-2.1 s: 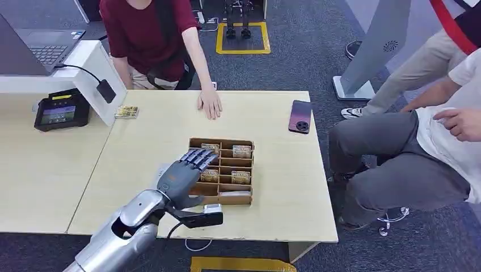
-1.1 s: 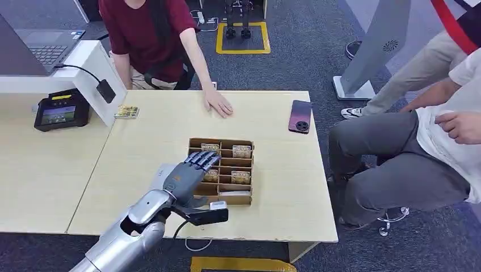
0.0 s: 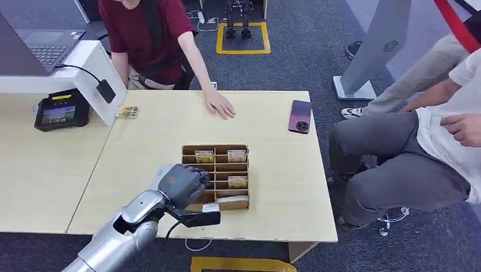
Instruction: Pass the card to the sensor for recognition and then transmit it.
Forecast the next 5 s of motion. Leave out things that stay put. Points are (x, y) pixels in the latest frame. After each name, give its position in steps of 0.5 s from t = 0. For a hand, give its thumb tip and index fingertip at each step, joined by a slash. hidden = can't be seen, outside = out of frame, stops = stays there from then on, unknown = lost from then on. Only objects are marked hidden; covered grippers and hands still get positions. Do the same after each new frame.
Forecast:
yellow hotel card: (203, 182) (200, 184) (198, 184) (188, 188) (182, 191) stops
robot hand: (204, 188)/(208, 180) (203, 189)/(207, 182) (201, 187)/(204, 181) (188, 165)/(193, 159) (176, 155)/(184, 141) (164, 164)/(180, 130) (152, 171)/(167, 119) (135, 158)/(156, 119) (123, 161)/(144, 125) (134, 198)/(150, 165) (149, 224)/(162, 188)
right hand, person in white shirt: (446, 125)/(440, 122) (447, 124)/(443, 120) (464, 115)/(460, 112) outside outside outside (473, 117)/(470, 123) (471, 120)/(466, 126) (472, 122)/(467, 129) (470, 120)/(465, 125) (468, 113)/(463, 119)

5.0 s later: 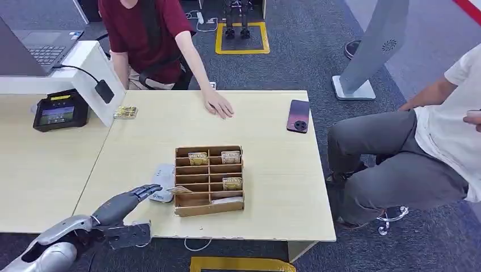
robot hand: (149, 224)/(162, 188) (162, 221)/(177, 185) (170, 217)/(183, 180) (175, 216)/(185, 180) (183, 216)/(191, 173) (184, 215)/(192, 173) (186, 215)/(193, 173) (186, 213)/(187, 166) (189, 210)/(192, 162) (190, 212)/(191, 166) (191, 212)/(191, 166)
right hand, person in white shirt: (468, 113)/(463, 119) (466, 113)/(461, 119) (464, 116)/(458, 121) (459, 116)/(453, 122) (458, 117)/(452, 123) (457, 120)/(450, 127) (455, 123)/(447, 130) (453, 124)/(446, 131) (453, 124)/(447, 131) (452, 126)/(445, 132) (450, 127)/(443, 134)
left hand, bystander: outside outside outside outside outside outside outside outside outside (4, 239)/(18, 227) (48, 233)/(61, 220)

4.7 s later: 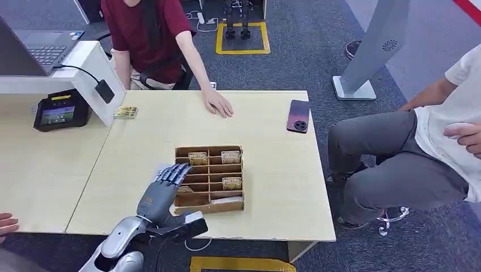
yellow hotel card: (183, 191) (183, 191) (183, 191) (183, 191) (183, 191) (183, 191) (182, 192) (181, 194) (181, 194) (161, 164) (129, 114)
robot hand: (191, 213)/(191, 167) (191, 211)/(191, 165) (189, 208)/(190, 162) (183, 204)/(184, 159) (183, 203)/(184, 159) (183, 203)/(184, 161) (182, 200)/(185, 176) (179, 197)/(184, 189) (179, 197)/(184, 189) (156, 165)/(161, 156) (119, 113)/(124, 103)
hand of person in maroon shirt: (213, 113)/(225, 117) (213, 113)/(225, 117) (213, 113)/(225, 117) (214, 113)/(226, 117) (214, 113)/(227, 115) (213, 114)/(227, 115) (212, 116)/(227, 118) (213, 115)/(227, 118) (215, 114)/(227, 117) (200, 106)/(210, 113) (174, 95)/(183, 107)
left hand, bystander: (4, 239)/(18, 227) (65, 231)/(77, 218) (69, 231)/(81, 218) (64, 218)/(74, 210) (67, 220)/(76, 211) (67, 222)/(76, 213) outside outside outside outside outside

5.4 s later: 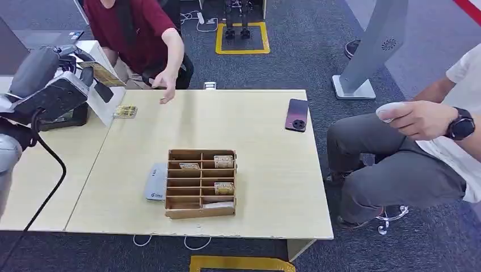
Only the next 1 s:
yellow hotel card: (102, 74) (119, 84) (136, 94)
robot hand: (89, 71)/(93, 60) (112, 84)/(113, 74) (134, 97)/(133, 87)
hand of person in maroon shirt: (153, 86)/(161, 103) (147, 89)/(153, 103) (142, 91)/(146, 102)
right hand, person in white shirt: (389, 107)/(379, 116) (390, 113)/(378, 122) (391, 118)/(378, 128)

